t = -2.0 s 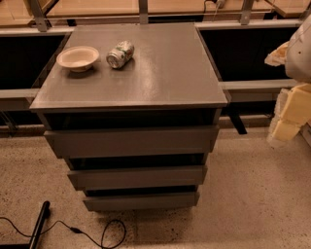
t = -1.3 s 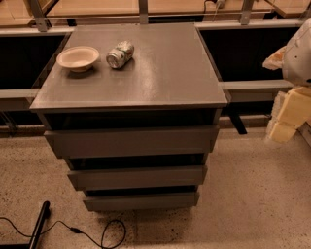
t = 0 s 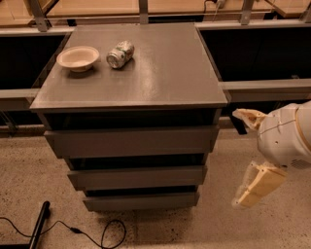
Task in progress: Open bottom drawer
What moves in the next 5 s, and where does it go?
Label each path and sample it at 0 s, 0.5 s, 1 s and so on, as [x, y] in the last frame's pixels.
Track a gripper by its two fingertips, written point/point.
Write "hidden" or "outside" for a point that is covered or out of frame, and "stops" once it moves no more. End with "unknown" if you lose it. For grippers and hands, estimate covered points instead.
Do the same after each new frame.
robot gripper: [234, 113]/[235, 205] [207, 142]/[202, 225] [198, 153]/[188, 231] [193, 155]/[185, 229] [184, 166]/[186, 231] [177, 173]/[187, 233] [176, 173]/[187, 232] [180, 178]/[190, 232] [187, 185]/[196, 234] [187, 189]/[196, 237] [181, 195]/[190, 242]

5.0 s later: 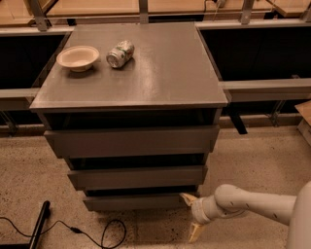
grey drawer: [141, 197] [141, 197] [141, 197] [141, 197] [141, 197] [141, 197] [141, 197] [141, 203] [141, 212] [141, 209] [141, 209]
robot gripper: [181, 195]/[190, 242] [180, 198]/[188, 243] [179, 197]/[186, 241] [179, 195]/[184, 237] [180, 192]/[183, 233] [180, 189]/[182, 229] [176, 191]/[176, 224] [175, 199]/[175, 222] [174, 214]/[175, 229] [173, 205]/[177, 231] [171, 205]/[177, 236]

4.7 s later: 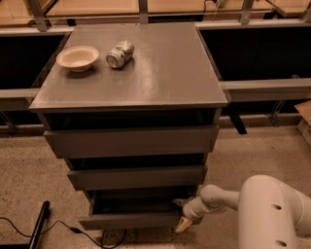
robot gripper: [173, 201]/[177, 231] [170, 206]/[177, 239] [169, 204]/[180, 245] [167, 200]/[181, 247] [165, 204]/[172, 237] [170, 209]/[172, 221] [171, 208]/[171, 212] [172, 205]/[172, 208] stops

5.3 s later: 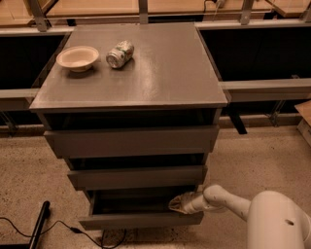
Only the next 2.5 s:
grey drawer: [141, 209] [141, 213] [141, 217] stops
robot gripper: [170, 205]/[170, 208] [170, 212]/[170, 215] [169, 218]/[170, 221] [168, 222]/[169, 226] stops

